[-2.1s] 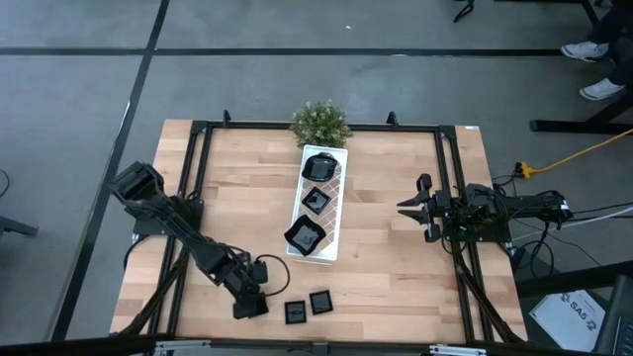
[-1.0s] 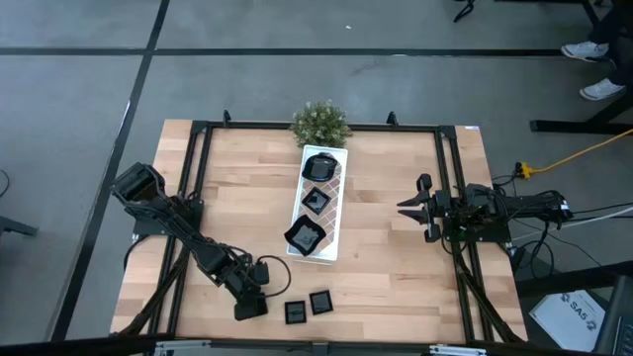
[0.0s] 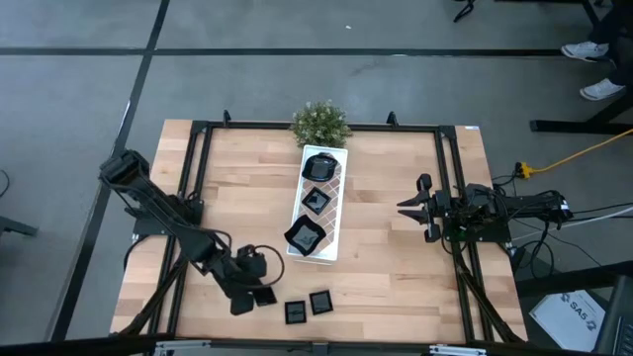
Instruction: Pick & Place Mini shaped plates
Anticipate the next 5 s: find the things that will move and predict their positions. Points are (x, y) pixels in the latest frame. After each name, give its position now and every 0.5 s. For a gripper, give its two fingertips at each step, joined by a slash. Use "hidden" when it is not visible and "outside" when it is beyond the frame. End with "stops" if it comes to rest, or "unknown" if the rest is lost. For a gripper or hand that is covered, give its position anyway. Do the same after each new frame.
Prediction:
small black square plate: (264, 296) (270, 278) (273, 267) (281, 248) (285, 231) (277, 218) hidden hidden hidden hidden hidden
robot's left gripper: (263, 289)/(263, 289) (266, 272)/(266, 272) (267, 261)/(267, 261) (274, 242)/(274, 242) (283, 223)/(283, 223) (289, 213)/(289, 213) (271, 212)/(271, 212) (251, 212)/(253, 215) (249, 214)/(251, 221) (244, 213)/(246, 218) (245, 211)/(247, 215)

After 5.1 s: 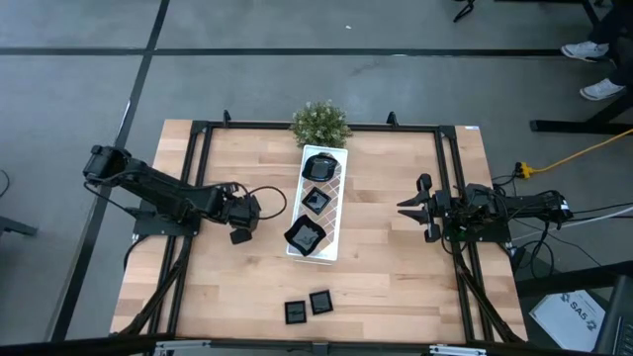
small black square plate: hidden hidden hidden hidden hidden hidden hidden (253, 231) (262, 244) (275, 239) (296, 213)
robot's left gripper: (246, 211)/(247, 215) (246, 213)/(247, 217) (245, 211)/(246, 216) (246, 211)/(247, 215) (247, 211)/(248, 215) (247, 212)/(247, 212) (250, 218)/(250, 218) (248, 237)/(248, 237) (253, 250)/(253, 250) (262, 246)/(262, 246) (287, 221)/(287, 221)

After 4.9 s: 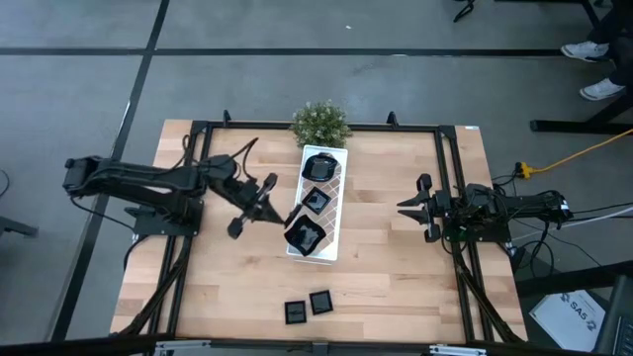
small black square plate: (293, 216) (311, 205) (315, 197) (315, 199) stops
robot's left gripper: (282, 224)/(281, 224) (302, 212)/(302, 212) (310, 204)/(310, 204) (310, 199)/(310, 199) (305, 202)/(305, 202) (303, 202)/(302, 202) (300, 200)/(298, 202) (292, 201)/(289, 203) (292, 202)/(292, 202) (293, 208)/(293, 208) (296, 205)/(296, 205)

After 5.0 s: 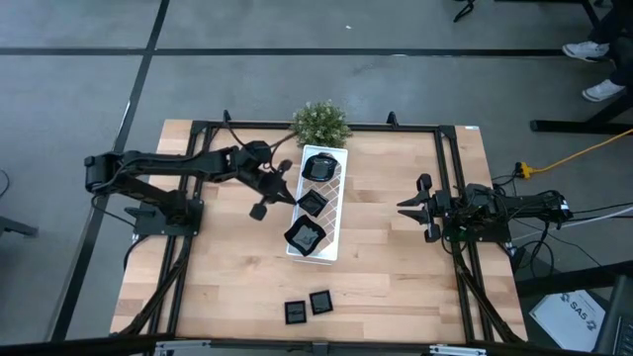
robot's left gripper: (296, 205)/(296, 205) (301, 202)/(301, 202) (299, 204)/(299, 204) (295, 209)/(295, 209) (284, 248)/(284, 248) (269, 276)/(269, 276) (265, 311)/(265, 312) (268, 309)/(268, 309) (280, 297)/(279, 299) (288, 298)/(286, 306) (290, 300)/(288, 308)

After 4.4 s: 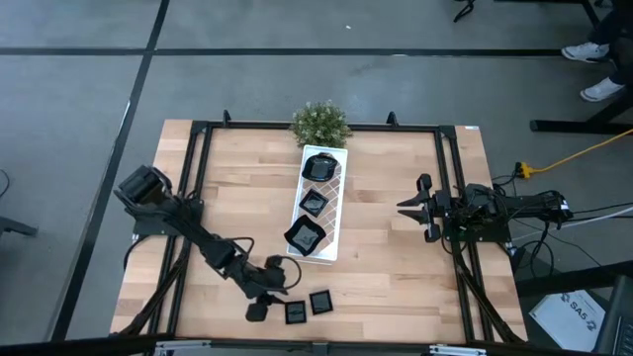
small black square plate: (295, 312) (295, 312) (295, 312) (295, 312) (294, 314) (293, 315) (291, 314) (291, 304) (297, 272) (305, 232) (313, 199)
robot's left gripper: (287, 297)/(284, 304) (290, 301)/(288, 308) (291, 299)/(289, 307) (292, 302)/(290, 310) (291, 305)/(290, 307) (291, 307)/(291, 307) (289, 313)/(289, 313) (284, 296)/(284, 296) (289, 269)/(289, 269) (296, 225)/(296, 225) (303, 192)/(303, 192)

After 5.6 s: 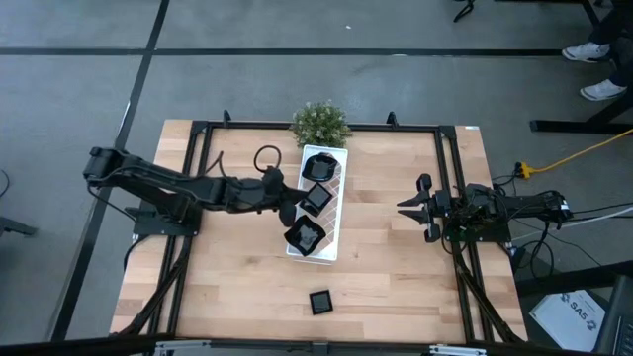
robot's left gripper: (308, 194)/(308, 194) (305, 195)/(305, 196) (304, 197)/(306, 199) (299, 194)/(300, 198) (294, 225)/(294, 229) (293, 253)/(293, 257) (299, 281)/(297, 284) (302, 293)/(300, 296) (311, 296)/(306, 301) (316, 307)/(308, 312) (315, 311)/(307, 315)

